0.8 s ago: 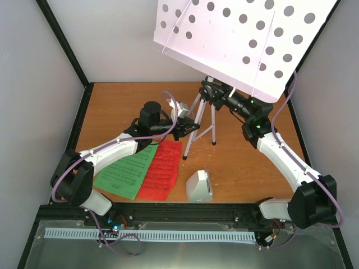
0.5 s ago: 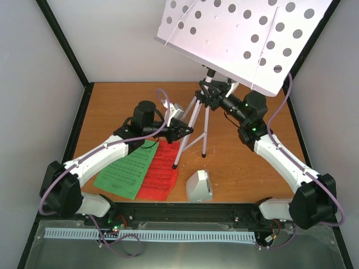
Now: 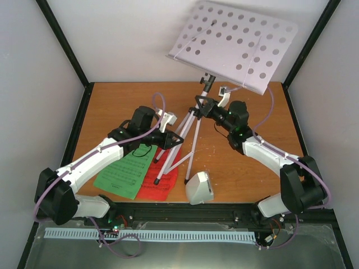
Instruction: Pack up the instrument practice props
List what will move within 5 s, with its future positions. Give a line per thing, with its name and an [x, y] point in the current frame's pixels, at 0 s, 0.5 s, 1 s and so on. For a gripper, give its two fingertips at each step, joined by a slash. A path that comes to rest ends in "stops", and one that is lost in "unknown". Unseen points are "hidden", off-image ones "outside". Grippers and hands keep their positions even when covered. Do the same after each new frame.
white perforated music stand: [220, 80] [216, 99] [212, 116] [208, 126] [207, 127] [207, 128] [206, 128] [207, 128] [209, 126] stops
green music sheet: [126, 165] [124, 166] [120, 166] [118, 169] stops
red music sheet: [158, 170] [153, 173] [148, 175] [144, 182] [144, 183] [145, 183] [146, 183] [147, 184] [152, 187] [149, 182] [150, 179]
robot's left gripper: [181, 138]/[182, 139] [181, 143]/[183, 144] [182, 147]/[184, 148] [183, 129]/[193, 133] [176, 136]/[189, 141] [171, 146]/[185, 151] [169, 152]/[184, 158] [170, 164]/[186, 171] [172, 166]/[189, 175] [175, 167]/[183, 170] [174, 156]/[189, 165]
robot's right gripper: [195, 98]/[197, 98] [196, 109]/[198, 110] [199, 119]/[200, 121] [196, 129]/[198, 131] [197, 131]/[199, 133] [198, 123]/[207, 126] [206, 120]/[219, 123] [222, 119]/[239, 120] [224, 124]/[243, 126] [228, 125]/[247, 127] [229, 127]/[249, 129]

